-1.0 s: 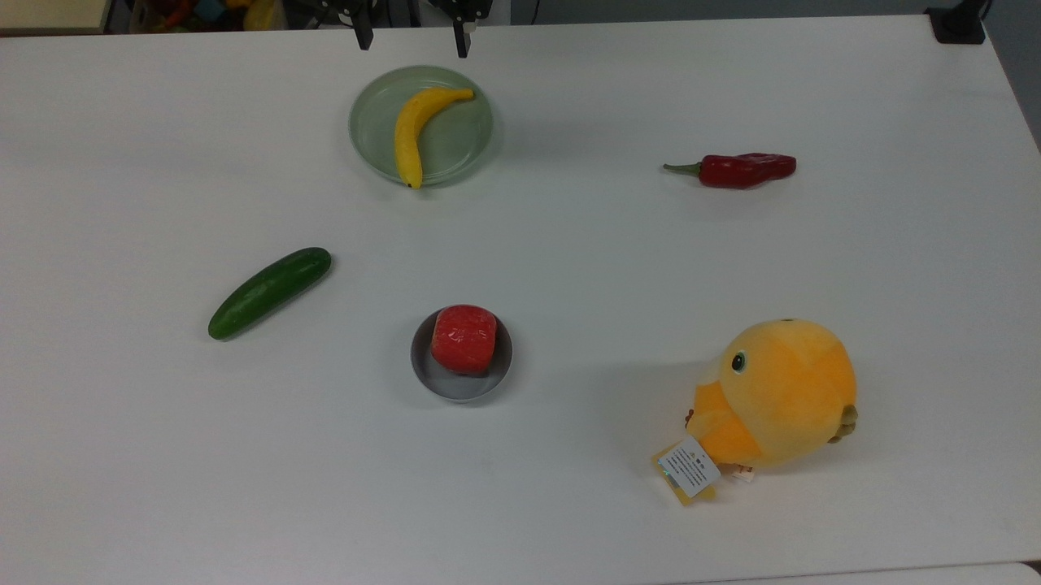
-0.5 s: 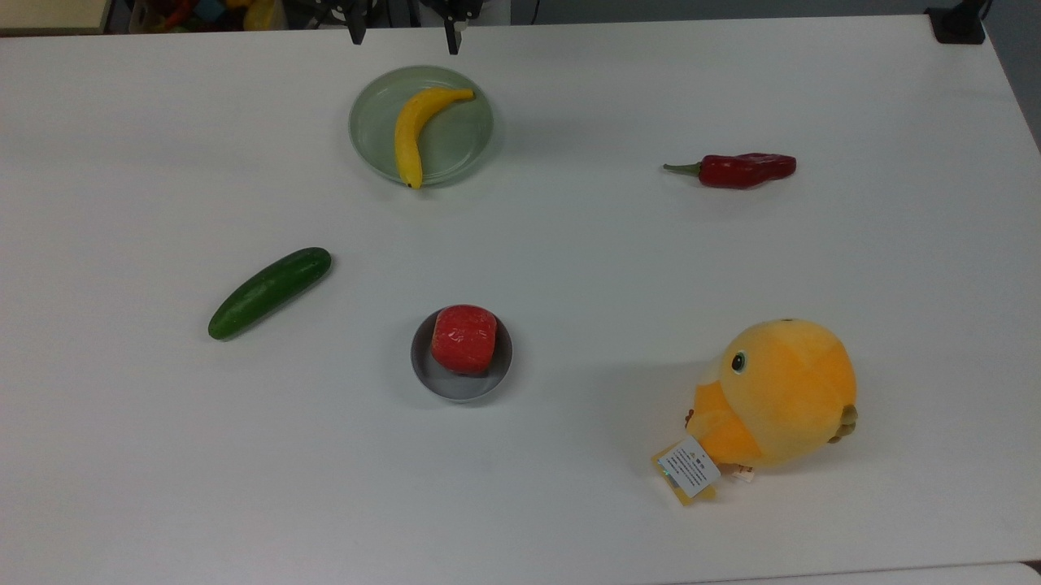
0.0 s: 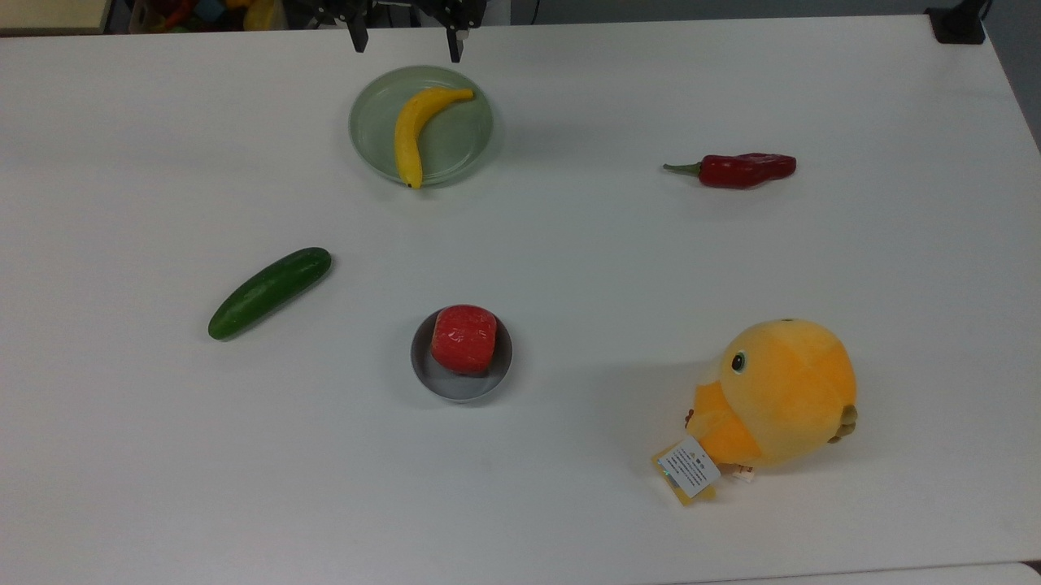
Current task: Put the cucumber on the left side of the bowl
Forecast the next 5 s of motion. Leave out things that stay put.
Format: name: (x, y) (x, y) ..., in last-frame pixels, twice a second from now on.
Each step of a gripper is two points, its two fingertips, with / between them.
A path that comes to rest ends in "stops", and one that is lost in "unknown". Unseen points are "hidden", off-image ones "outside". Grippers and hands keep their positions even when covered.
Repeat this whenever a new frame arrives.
green cucumber: (270, 292) (270, 292) (270, 292) (270, 292) (270, 292) (270, 292) (270, 292) (261, 285) (260, 284) (319, 293) (471, 290)
gripper: (365, 47)/(451, 56) (374, 52)/(460, 59) (398, 76)/(481, 83) (326, 158)/(392, 187) (251, 189)/(296, 232) (254, 234)/(295, 278) (258, 249)/(299, 292) (261, 265)/(289, 293) (265, 273)/(287, 295) (314, 287)/(343, 306) (458, 278)/(498, 288)

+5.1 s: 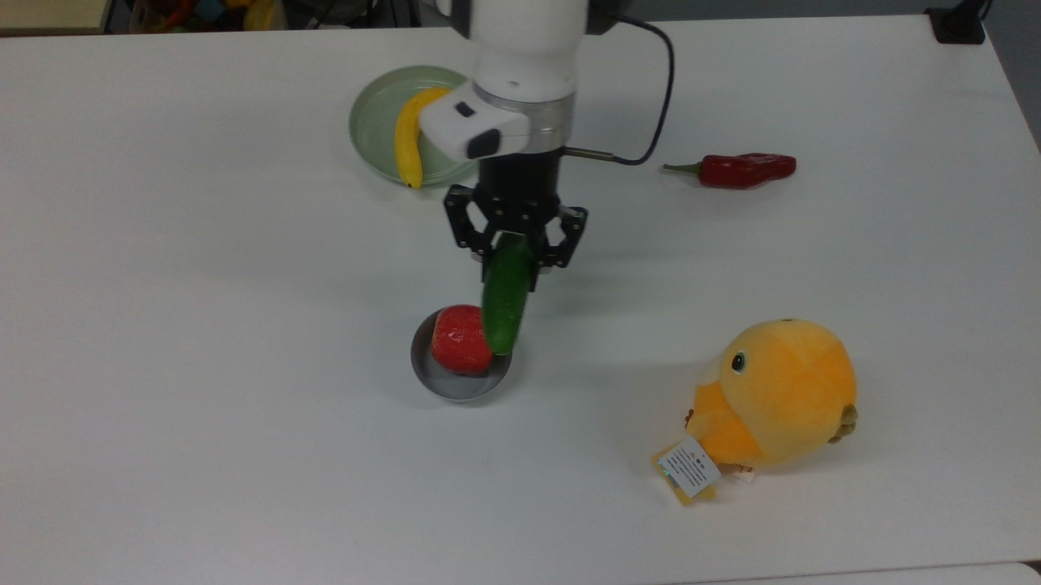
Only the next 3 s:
green cucumber: (507, 289) (548, 295) (542, 304) (537, 311) stops
gripper: (485, 278)/(526, 286) (528, 285)/(566, 287) (520, 291)/(556, 291) (498, 291)/(566, 292) (481, 267)/(556, 271) (458, 164)/(539, 176) (422, 54)/(511, 65)

